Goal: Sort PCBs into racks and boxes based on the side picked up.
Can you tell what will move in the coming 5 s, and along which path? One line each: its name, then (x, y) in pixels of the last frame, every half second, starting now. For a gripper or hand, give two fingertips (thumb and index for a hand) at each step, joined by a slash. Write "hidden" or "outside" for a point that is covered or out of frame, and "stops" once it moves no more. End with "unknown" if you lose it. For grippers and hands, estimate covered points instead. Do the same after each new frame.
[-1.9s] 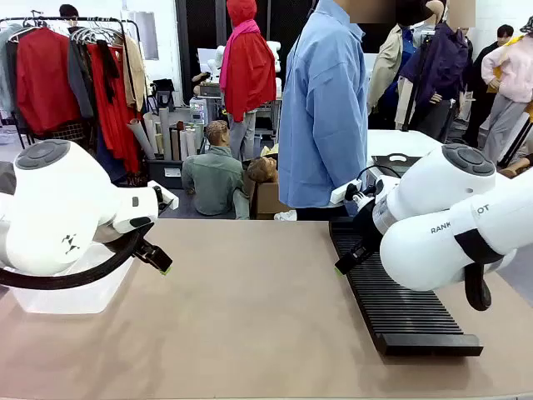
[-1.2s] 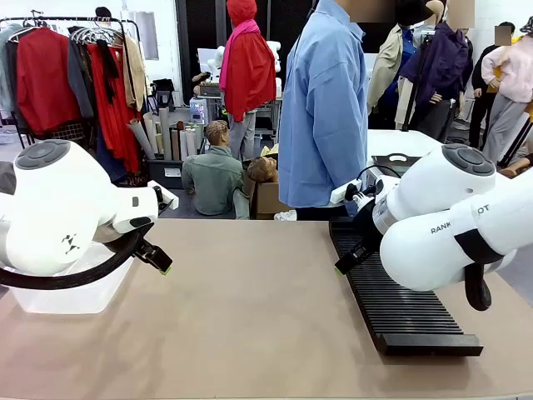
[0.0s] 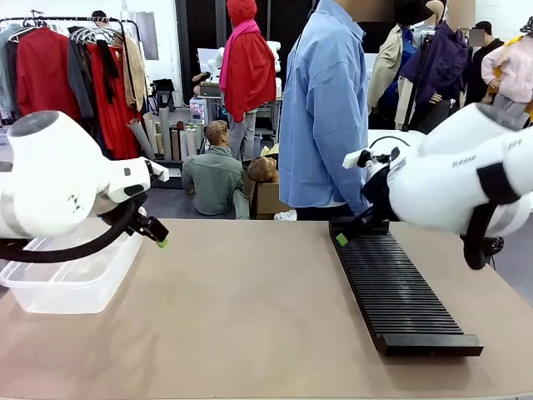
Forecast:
black tray: hidden (410, 172) (407, 169) (390, 159) (348, 168) (281, 187) (254, 194) (254, 196) (262, 196) (262, 198) (259, 201)
green circuit board: hidden hidden hidden (388, 165) (327, 172) (256, 189) (229, 195) (235, 192) (247, 184) (247, 177) (242, 175)
green circuit board: hidden hidden hidden (387, 156) (354, 167) (295, 187) (271, 193) (271, 196) (278, 196) (278, 198) (275, 200)
hand on the left: outside outside outside (379, 168)/(377, 173) (298, 168)/(297, 174) (234, 171)/(220, 176) (236, 185)/(211, 189) (240, 188)/(222, 188) (246, 176)/(232, 178) (248, 167)/(235, 172) (247, 164)/(233, 169)
hand on the right: outside (383, 148)/(388, 147) outside (393, 139)/(389, 146) (389, 152)/(382, 161) (340, 175)/(334, 187) (317, 185)/(312, 196) (318, 188)/(312, 200) (325, 189)/(319, 200) (324, 190)/(319, 201) (320, 192)/(315, 203)
robot's left gripper: (163, 245)/(135, 232) (161, 222)/(137, 216) (140, 204)/(120, 206) (106, 182)/(90, 193) (74, 170)/(61, 186) (71, 167)/(60, 183) stops
robot's right gripper: (361, 235)/(337, 247) (373, 215)/(352, 221) (390, 221)/(374, 211) (419, 216)/(412, 196) (447, 213)/(449, 191) (452, 214)/(456, 193) stops

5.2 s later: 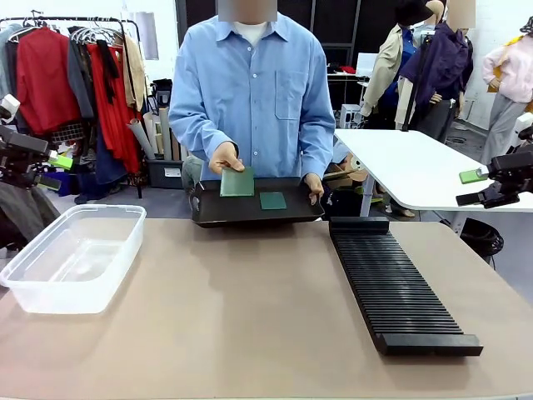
hand on the right: (317, 192)/(312, 203) (316, 191)/(311, 202) (316, 191)/(311, 202) (316, 190)/(311, 202) (318, 190)/(313, 202) (321, 191)/(316, 203) (324, 192)/(319, 203) (326, 193)/(321, 204) stops
robot's left gripper: (72, 167)/(60, 183) (72, 167)/(61, 184) (99, 171)/(94, 191) (135, 171)/(131, 192) (159, 170)/(159, 193) (181, 173)/(182, 197) (198, 174)/(199, 199) (208, 173)/(209, 199) (224, 175)/(224, 202) (232, 178)/(233, 205) (240, 181)/(241, 200)

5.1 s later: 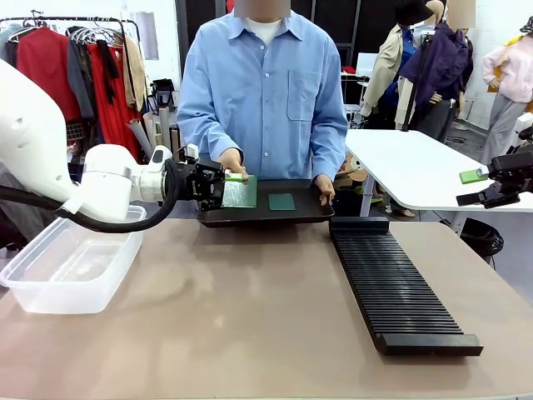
green circuit board: (239, 192) (240, 189) (241, 188) (240, 188) (240, 188) (240, 188) (234, 187) (227, 187) (220, 186) (189, 180) (151, 178)
hand on the left: (247, 179)/(233, 181) (247, 177)/(233, 179) (247, 175)/(233, 177) (246, 176)/(232, 177) (236, 179)/(224, 182) (193, 203)/(188, 207) (190, 205)/(187, 211) (197, 202)/(194, 209) (204, 199)/(202, 208) (210, 190)/(209, 203) (214, 187)/(213, 201)
robot's left gripper: (241, 184)/(241, 200) (243, 192)/(243, 195) (243, 194)/(243, 195) (242, 194)/(242, 194) (242, 194)/(242, 195) (242, 194)/(242, 195) (242, 194)/(242, 195) (242, 194)/(242, 195) (231, 194)/(231, 195) (192, 185)/(192, 186) (154, 183)/(153, 184)

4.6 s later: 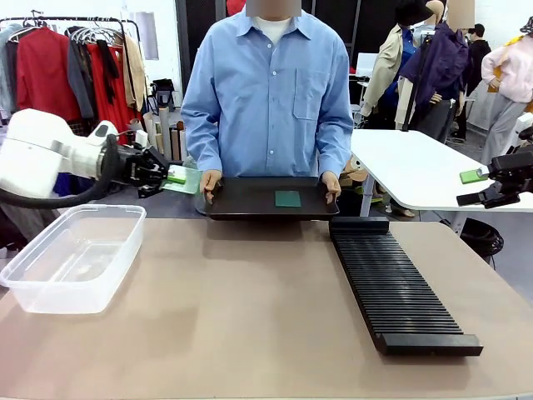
green circuit board: (182, 179) (143, 177) (108, 194) (96, 210) (93, 222) (100, 239) (104, 252) (104, 258) (102, 263) (100, 267) (99, 269)
hand on the right: (334, 191)/(328, 202) (337, 192)/(332, 203) (331, 191)/(335, 203) (328, 191)/(331, 204) (327, 191)/(330, 204) (329, 191)/(330, 204) (330, 192)/(330, 205) (320, 193)/(324, 204) (304, 194)/(316, 203) (287, 195)/(307, 202) (281, 194)/(304, 198)
robot's left gripper: (184, 185)/(184, 186) (147, 183)/(147, 184) (110, 200)/(109, 200) (94, 215)/(93, 216) (94, 221)/(93, 222) (101, 242)/(100, 242) (105, 254)/(104, 254) (111, 253)/(98, 257) (110, 240)/(81, 245) (105, 225)/(69, 229) (105, 227)/(70, 230)

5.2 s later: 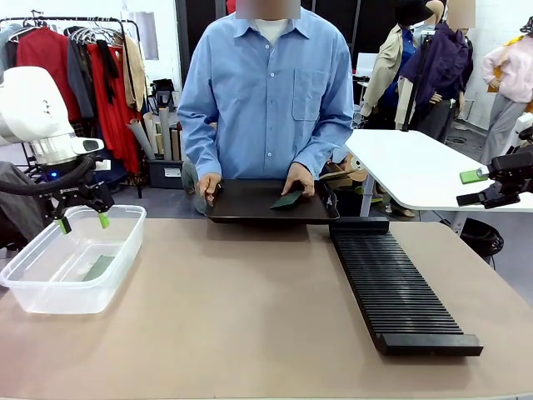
black tray: (272, 201) (273, 200) (273, 199) (272, 198) (266, 196) (258, 194) (253, 195) (252, 196) (251, 197) (253, 198) (261, 198)
green circuit board: (286, 200) (289, 198) (291, 196) (288, 192) (281, 178) (264, 166) (257, 178) (256, 182) (257, 184) (257, 186) (260, 189)
hand on the left: (211, 192)/(211, 205) (211, 190)/(211, 203) (212, 189)/(212, 202) (210, 189)/(210, 200) (205, 187)/(205, 199) (198, 186)/(198, 198) (193, 188)/(194, 200) (192, 189)/(193, 201) (190, 191)/(190, 202) (192, 190)/(192, 202) (200, 189)/(200, 201)
hand on the right: (282, 193)/(305, 195) (286, 190)/(304, 192) (287, 186)/(301, 188) (284, 179)/(296, 182) (274, 167)/(284, 170) (258, 155)/(269, 158) (249, 164)/(262, 166) (249, 168)/(262, 170) (249, 169)/(263, 171) (250, 171)/(265, 173) (255, 172)/(268, 175)
robot's left gripper: (105, 227)/(70, 230) (105, 227)/(70, 230) (112, 200)/(82, 214) (104, 169)/(83, 197) (92, 160)/(80, 190) (98, 159)/(87, 185) (98, 160)/(87, 186) (98, 160)/(87, 186) (98, 160)/(87, 186) (126, 155)/(118, 182) (164, 166)/(157, 194)

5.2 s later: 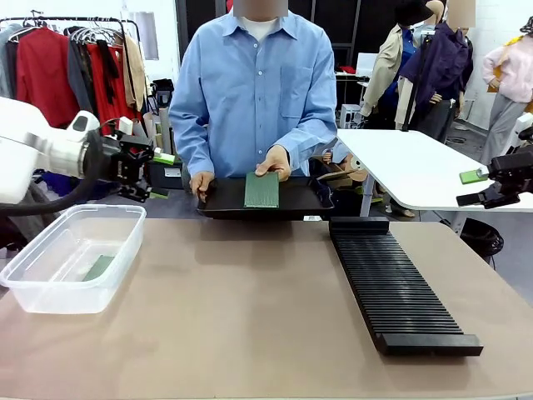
robot's left gripper: (176, 167)/(171, 195) (206, 174)/(204, 203) (224, 181)/(225, 210) (247, 188)/(244, 215) (263, 187)/(258, 214) (264, 188)/(259, 215) (264, 189)/(261, 207) (262, 195)/(262, 198) stops

